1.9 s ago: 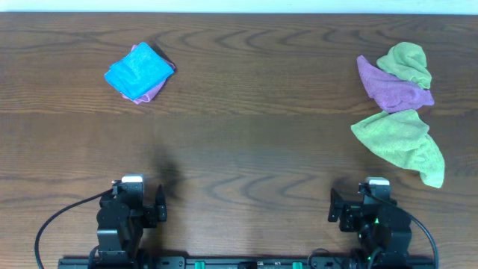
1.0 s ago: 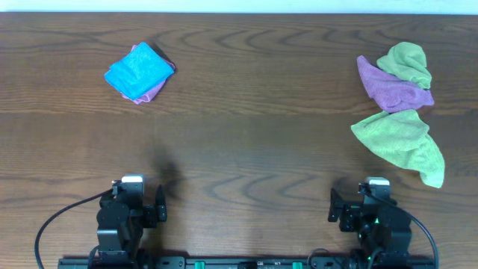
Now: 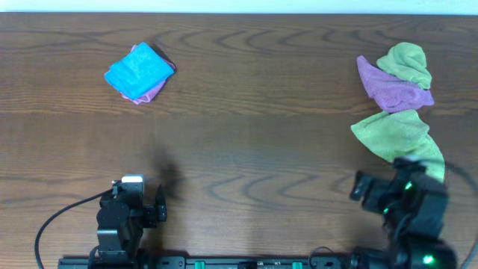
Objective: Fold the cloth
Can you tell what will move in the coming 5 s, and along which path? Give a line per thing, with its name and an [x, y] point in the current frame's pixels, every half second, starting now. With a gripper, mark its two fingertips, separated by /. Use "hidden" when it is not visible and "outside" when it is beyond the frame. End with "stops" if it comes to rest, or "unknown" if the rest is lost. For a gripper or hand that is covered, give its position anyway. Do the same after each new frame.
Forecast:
light green cloth: [400, 143] [400, 143] [400, 143] [400, 143] [399, 142] [365, 135] [310, 125] [274, 117] [305, 120] stops
robot's right gripper: [359, 171]/[399, 183] [406, 135]/[449, 157] [420, 128]/[457, 152] [409, 124]/[441, 146] [405, 134]/[411, 139] [370, 114]/[370, 114] [294, 117]/[294, 117] [292, 99]/[296, 98] [291, 103]/[326, 98] [277, 99]/[305, 94] [279, 102]/[300, 98]

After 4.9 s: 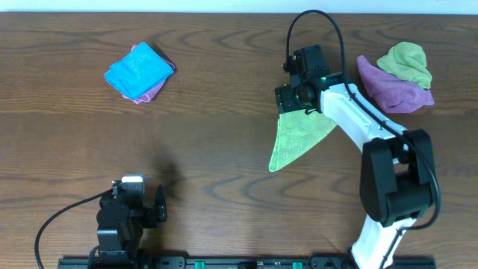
light green cloth: [305, 120] [305, 120] [305, 120] [305, 120] [305, 120] [303, 122] [300, 124] [301, 127] [306, 129] [314, 138] [321, 145]
robot's right gripper: [278, 102]/[301, 97] [278, 103]/[298, 99] [286, 103]/[290, 102] [271, 91]/[290, 85] [275, 90]/[291, 85] [283, 92]/[284, 92] [269, 93]/[269, 93] [298, 100]/[298, 100] [342, 119]/[342, 119] [370, 168]/[370, 168] [374, 154]/[388, 159]

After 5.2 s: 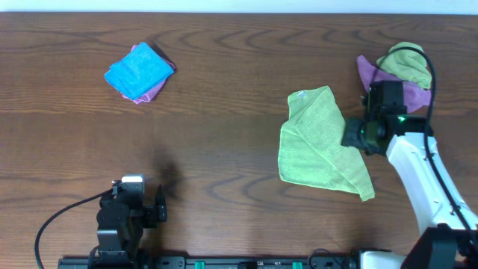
robot's left gripper: [124, 186]/[160, 187] [124, 186]/[160, 187] [124, 186]/[160, 187] [124, 186]/[160, 187] [124, 186]/[160, 187] [124, 186]/[160, 187] [124, 186]/[160, 187] [124, 186]/[160, 187] [147, 175]/[179, 179] [188, 138]/[215, 144] [237, 140]/[260, 136]
robot's right gripper: [342, 132]/[364, 137] [295, 120]/[313, 120] [294, 122]/[306, 123] [294, 120]/[305, 121] [299, 124]/[299, 124] [338, 103]/[338, 103] [391, 114]/[409, 121] [368, 124]/[387, 131] [355, 129]/[374, 135] [352, 134]/[372, 140] [350, 135]/[369, 141]

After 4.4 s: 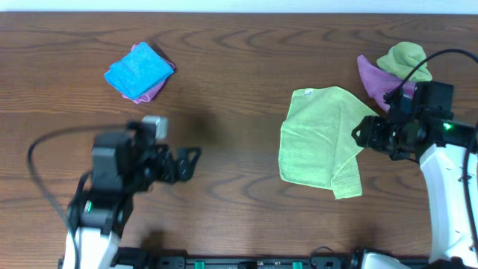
light green cloth: [326, 140] [326, 140] [326, 140] [326, 140] [326, 140] [326, 140] [325, 139] [325, 139] [316, 138] [280, 140] [267, 145]
robot's left gripper: [172, 145]/[202, 150] [230, 139]/[254, 138] [258, 150]/[280, 140] [271, 163]/[293, 152] [275, 170]/[298, 159] [277, 171]/[299, 161] [277, 173]/[301, 163] [283, 175]/[298, 169] [273, 158]/[274, 158] [225, 157]/[226, 157] [210, 172]/[211, 172]
robot's right gripper: [353, 133]/[372, 139] [350, 135]/[370, 141] [349, 135]/[368, 141] [348, 135]/[367, 141] [348, 135]/[367, 141] [348, 134]/[367, 141] [348, 134]/[366, 141] [348, 134]/[366, 141] [344, 133]/[363, 140] [316, 137]/[336, 140] [285, 181]/[305, 180]

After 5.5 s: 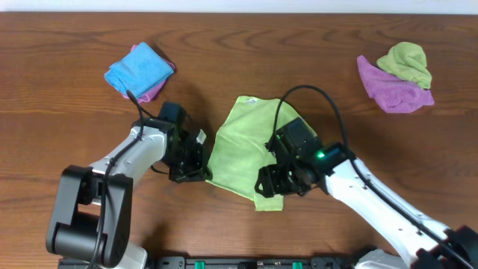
light green cloth: [260, 150] [262, 153] [263, 154] [264, 155] [265, 157] [267, 158] [268, 159] [270, 164] [272, 161] [273, 145] [273, 139]
robot's left gripper: [211, 176]/[212, 176] [217, 184]/[217, 184] [220, 189]/[220, 189] [220, 189]/[220, 189] [220, 189]/[221, 189] [220, 189]/[221, 189] [220, 189]/[221, 189] [222, 195]/[223, 195] [226, 184]/[227, 183] [227, 143]/[228, 143] [230, 118]/[230, 118]
robot's right gripper: [256, 190]/[276, 187] [252, 191]/[271, 191] [260, 191]/[266, 191] [283, 191]/[283, 191] [315, 188]/[317, 188] [321, 190]/[343, 195] [306, 213]/[323, 216] [315, 220]/[315, 220] [317, 204]/[317, 204] [320, 169]/[320, 169] [327, 142]/[327, 142]

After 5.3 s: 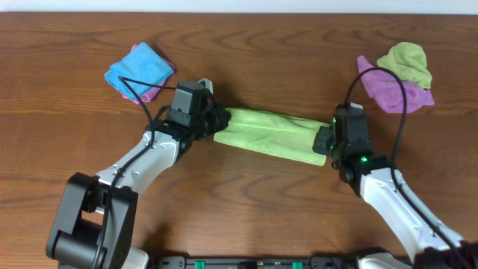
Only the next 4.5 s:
light green cloth: [273, 135] [273, 134] [273, 134] [273, 134] [272, 134] [272, 134] [271, 132] [270, 129] [263, 122] [253, 120]
robot's left gripper: [230, 115]/[230, 115] [228, 119]/[229, 119] [220, 121]/[233, 117] [231, 109]/[232, 108] [239, 124]/[240, 124] stops
robot's right gripper: [327, 133]/[327, 133] [323, 134]/[323, 134] [319, 135]/[337, 140] [324, 137]/[347, 143] [318, 135]/[339, 145] [311, 135]/[329, 146] [313, 134]/[316, 136] [313, 118]/[313, 118] [294, 104]/[294, 104] [264, 104]/[264, 104]

